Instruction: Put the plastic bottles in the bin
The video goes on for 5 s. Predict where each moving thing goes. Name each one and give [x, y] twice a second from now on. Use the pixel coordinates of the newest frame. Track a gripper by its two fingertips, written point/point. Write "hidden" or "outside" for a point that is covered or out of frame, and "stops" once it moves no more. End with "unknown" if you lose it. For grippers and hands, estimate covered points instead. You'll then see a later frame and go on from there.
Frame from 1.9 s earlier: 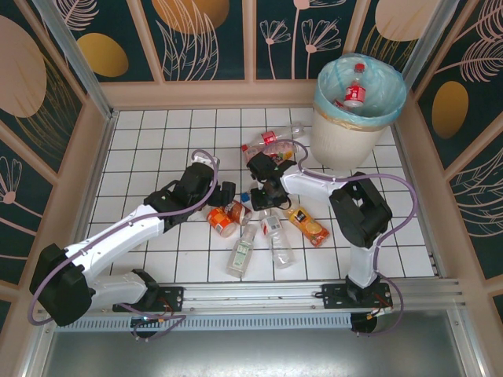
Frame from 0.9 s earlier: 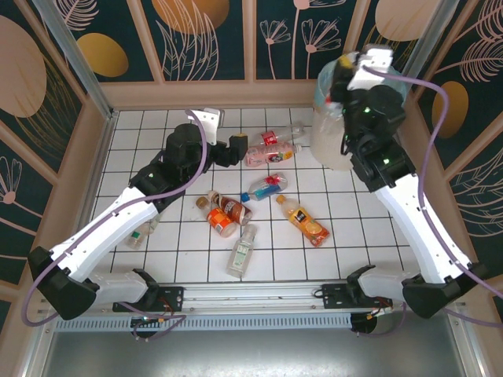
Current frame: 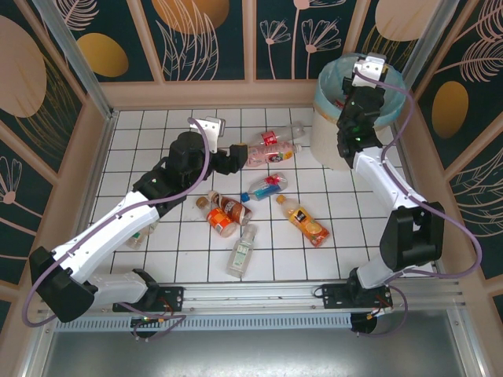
robot's left gripper: [218, 139]/[243, 145] [219, 141]/[244, 148] [219, 144]/[244, 150] [218, 143]/[244, 149] [218, 143]/[244, 149] [219, 144]/[244, 150] [220, 146]/[245, 151] [219, 145]/[244, 151] [219, 145]/[244, 151] [209, 151]/[235, 155] [205, 177]/[230, 181]
robot's right gripper: [369, 62]/[380, 64] [352, 70]/[362, 72] [358, 78]/[367, 81] [353, 74]/[374, 83] [359, 69]/[381, 80] [335, 64]/[348, 67] [321, 54]/[322, 54] [327, 78]/[328, 78] [323, 73]/[332, 76] [286, 94]/[305, 93] [277, 168]/[292, 164]

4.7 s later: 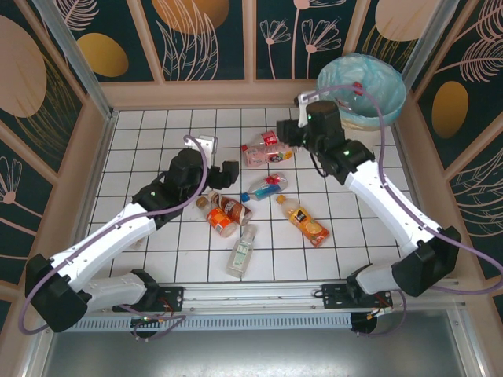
yellow-capped orange drink bottle: [305, 223] [305, 223] [305, 225] [304, 224] [301, 221] [325, 171] [355, 108] hidden hidden hidden hidden
robot's left gripper: [208, 157]/[234, 162] [206, 185]/[230, 189] [211, 191]/[234, 194] [211, 191]/[234, 194] [211, 188]/[235, 191] [221, 153]/[245, 157] [246, 130]/[268, 135] [248, 140]/[268, 144] [246, 147]/[267, 150] stops
robot's right gripper: [281, 123]/[299, 120] [275, 184]/[290, 179] [276, 204]/[289, 198] [277, 206]/[287, 200] [279, 200]/[285, 197] [280, 137]/[288, 134] [365, 57]/[377, 59] [379, 50]/[390, 53] [369, 73]/[378, 75] [363, 81]/[379, 85] [372, 60]/[381, 62]

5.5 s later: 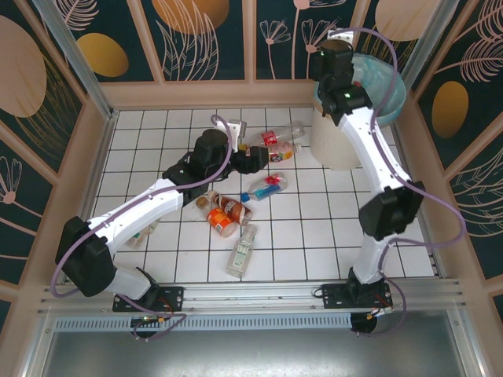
yellow-capped orange drink bottle: hidden hidden hidden hidden hidden [385, 116] [382, 115] [380, 115] hidden [354, 108] [354, 108]
white bin with blue liner: [356, 112] [357, 112] [362, 120] stops
robot's left gripper: [246, 147]/[267, 150] [244, 148]/[265, 151] [244, 148]/[266, 151] [244, 148]/[265, 151] [245, 149]/[266, 152] [244, 149]/[266, 152] [245, 149]/[266, 152] [245, 150]/[266, 153] [244, 150]/[266, 153] [203, 149]/[229, 151] [180, 191]/[206, 189]
robot's right gripper: [332, 57]/[339, 58] [333, 73]/[339, 73] [351, 80]/[358, 82] [366, 81]/[375, 84] [391, 83]/[404, 88] [387, 81]/[404, 89] [387, 80]/[407, 89] [388, 87]/[408, 96] [350, 94]/[370, 98] [271, 109]/[291, 102] [247, 160]/[264, 151]

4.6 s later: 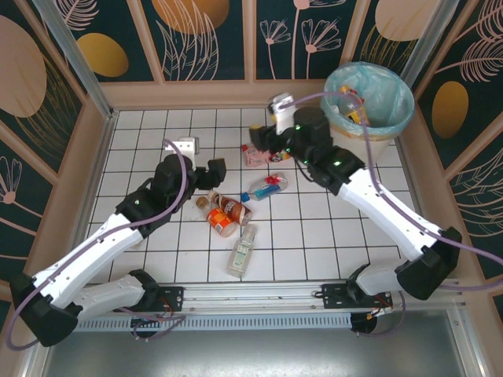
clear bottle with red and white label: [351, 121] [351, 121] [351, 121] [353, 121] [357, 120] [361, 118] [364, 117] stops
yellow-capped orange drink bottle: [354, 108] [354, 108] [354, 108] [356, 108] [360, 107] [364, 105] [367, 104] stops
white bin with blue liner: [362, 119] [362, 119] [362, 119] [365, 119] [369, 117] [372, 116] stops
robot's left gripper: [193, 159]/[220, 159] [182, 195]/[208, 194] [189, 194]/[214, 193] [188, 194]/[213, 193] [188, 194]/[213, 193] [193, 181]/[218, 181] [199, 176]/[224, 177] [199, 171]/[224, 172] [200, 168]/[225, 169] stops
robot's right gripper: [254, 127]/[272, 118] [258, 157]/[275, 150] [284, 147]/[303, 148] [283, 146]/[301, 154] [291, 135]/[304, 148] [291, 141]/[302, 154] [289, 142]/[296, 152] [292, 148]/[295, 155] [290, 142]/[297, 155] [290, 142]/[295, 152] [292, 145]/[296, 151]

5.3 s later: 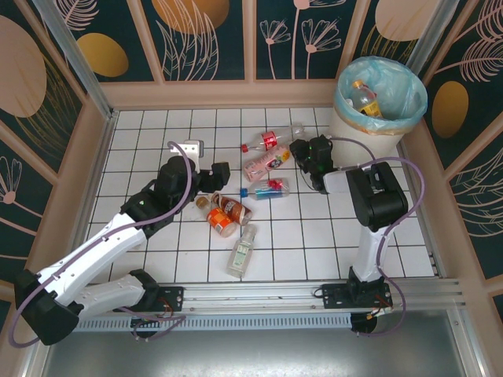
pink bottle: [269, 163] [270, 163] [271, 163] [271, 163] [271, 163] [271, 163] [273, 165] [266, 152] [287, 133] [332, 115] [376, 98]
robot's right gripper: [294, 144]/[297, 149] [294, 145]/[297, 151] [293, 147]/[299, 157] [297, 145]/[302, 156] [294, 143]/[298, 152] [294, 143]/[298, 152] [297, 150]/[299, 155] [297, 134]/[299, 138] [294, 67]/[300, 69] [383, 55]/[392, 58] [410, 51]/[419, 55]

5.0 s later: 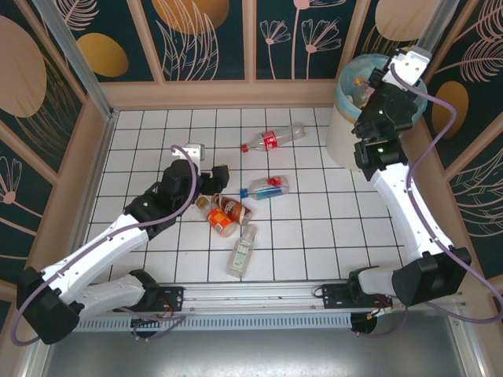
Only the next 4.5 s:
robot's left gripper: [197, 165]/[223, 166] [200, 165]/[225, 166] [202, 166]/[227, 167] [203, 166]/[228, 167] [203, 167]/[228, 168] [206, 168]/[231, 169] [206, 168]/[231, 169] [205, 168]/[230, 169] [192, 162]/[219, 162] [186, 177]/[213, 175]
robot's right gripper: [410, 51]/[418, 55] [383, 80]/[390, 82] [373, 79]/[387, 81] [376, 95]/[386, 97] [372, 95]/[389, 99] [380, 85]/[395, 91] [380, 101]/[385, 103] [376, 94]/[390, 100] [331, 83]/[350, 87] [243, 154]/[254, 141]

